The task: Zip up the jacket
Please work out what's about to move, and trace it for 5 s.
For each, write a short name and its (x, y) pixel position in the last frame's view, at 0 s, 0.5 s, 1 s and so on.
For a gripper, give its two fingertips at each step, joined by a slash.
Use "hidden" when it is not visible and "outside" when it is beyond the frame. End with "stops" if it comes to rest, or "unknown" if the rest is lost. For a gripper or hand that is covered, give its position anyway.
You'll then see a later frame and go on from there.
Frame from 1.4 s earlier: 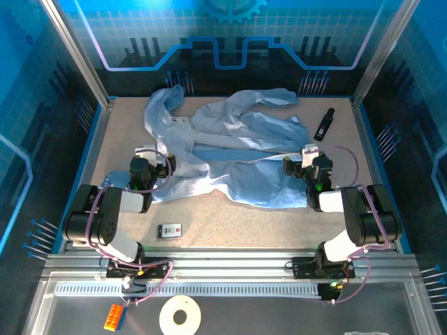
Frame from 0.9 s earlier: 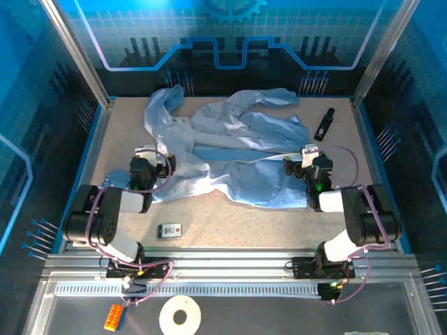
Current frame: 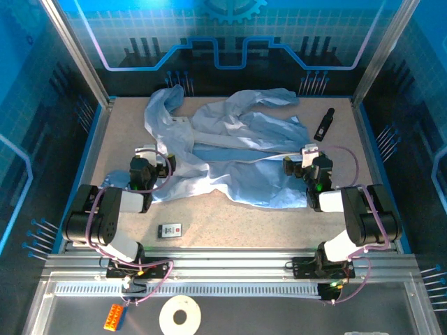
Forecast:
light blue jacket: (219, 151) (219, 151) (219, 151) (219, 151) (218, 152) (212, 159) (210, 161) (211, 161) (220, 157) (225, 156) (221, 157)
robot's left gripper: (146, 155)/(169, 155) (146, 156)/(170, 156) (146, 147)/(168, 147) (202, 181)/(219, 186) (203, 179)/(218, 175) (185, 167)/(198, 160) (182, 163)/(196, 157) (199, 189)/(212, 186) (227, 162)/(239, 159) (241, 158)/(252, 156) (197, 162)/(209, 159)
robot's right gripper: (288, 157)/(312, 154) (287, 157)/(310, 153) (277, 133)/(300, 127) (253, 131)/(270, 129) (253, 161)/(269, 161) (225, 191)/(241, 188) (236, 175)/(253, 173) (259, 185)/(264, 185) (264, 212)/(267, 212) (250, 214)/(253, 213) (240, 181)/(248, 180)

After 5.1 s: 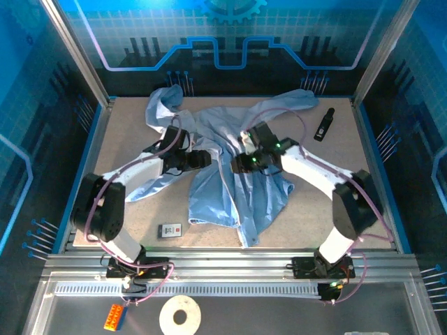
robot's left gripper: (198, 164)/(209, 162) (206, 196)/(218, 194) (202, 200)/(214, 197) (197, 199)/(209, 196) (198, 189)/(210, 186) (196, 212)/(208, 209) (201, 212)/(213, 210) (199, 216)/(211, 213) (200, 212)/(212, 209) (195, 193)/(204, 189) (204, 192)/(209, 189)
robot's right gripper: (234, 168)/(243, 167) (209, 128)/(225, 121) (237, 128)/(243, 126) (253, 123)/(263, 122) (235, 113)/(248, 111) (235, 188)/(247, 184) (238, 204)/(249, 201) (234, 213)/(242, 210) (229, 216)/(233, 215) (225, 203)/(225, 203) (220, 185)/(220, 185)

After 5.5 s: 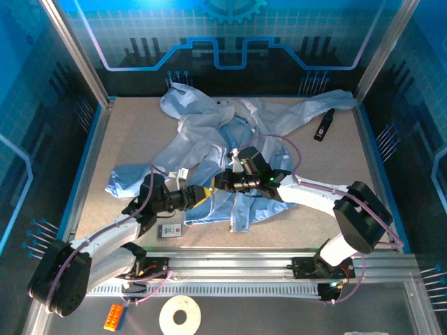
robot's right gripper: (214, 183)/(214, 183) (215, 183)/(218, 184) (217, 181)/(220, 181) (217, 181)/(217, 181) (216, 182)/(216, 182) (217, 182)/(217, 182) (218, 183)/(218, 183) (217, 184)/(225, 184) (238, 208)/(249, 208) (235, 228)/(243, 226) (232, 225)/(244, 222)

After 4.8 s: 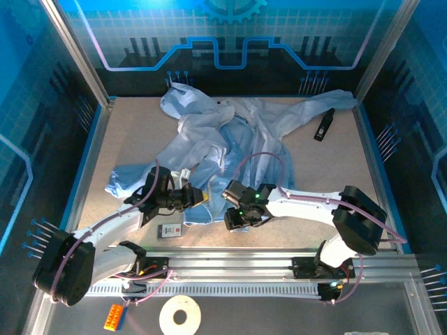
robot's left gripper: (206, 197)/(206, 197) (206, 197)/(207, 197) (207, 197)/(207, 196) (216, 189)/(217, 189) (222, 182)/(222, 182) stops
robot's right gripper: (231, 224)/(242, 221) (236, 226)/(241, 224) (244, 205)/(244, 205) (242, 191)/(242, 191) (236, 191)/(236, 191) (236, 189)/(236, 189) (236, 186)/(236, 186) stops

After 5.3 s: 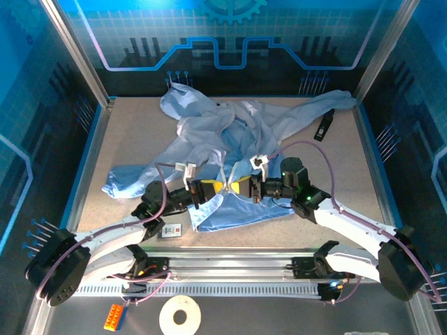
robot's left gripper: (221, 183)/(221, 184) (221, 187)/(222, 187) (222, 194)/(222, 194) (223, 193)/(223, 193) (218, 195)/(223, 199) (215, 195)/(221, 196) (221, 192)/(227, 192) (226, 189)/(226, 189) (229, 199)/(229, 199) (227, 204)/(227, 205) (223, 207)/(224, 208)
robot's right gripper: (234, 184)/(234, 184) (234, 185)/(234, 185) (232, 189)/(232, 189) (233, 188)/(233, 188) (236, 184)/(236, 184) (238, 185)/(238, 185) (238, 184)/(238, 184) (239, 183)/(239, 183) (244, 190)/(245, 190) (251, 191)/(256, 189) (237, 214)/(243, 205)

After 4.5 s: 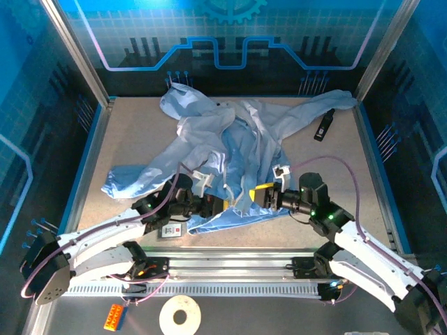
robot's left gripper: (227, 205)/(227, 205) (223, 207)/(224, 208) (222, 208)/(223, 209) (222, 209)/(222, 209) (221, 208)/(221, 208) (220, 210)/(221, 210) (220, 212)/(221, 212) (213, 219)/(213, 219) (208, 230)/(208, 230) (199, 218)/(209, 220) (200, 214)/(210, 218)
robot's right gripper: (251, 191)/(256, 188) (237, 214)/(242, 205) (228, 220)/(234, 208) (227, 215)/(230, 207) (230, 211)/(230, 211) (230, 213)/(231, 210) (228, 211)/(228, 209) (221, 217)/(221, 217) (217, 227)/(217, 227) (218, 222)/(218, 222) (217, 222)/(217, 222)

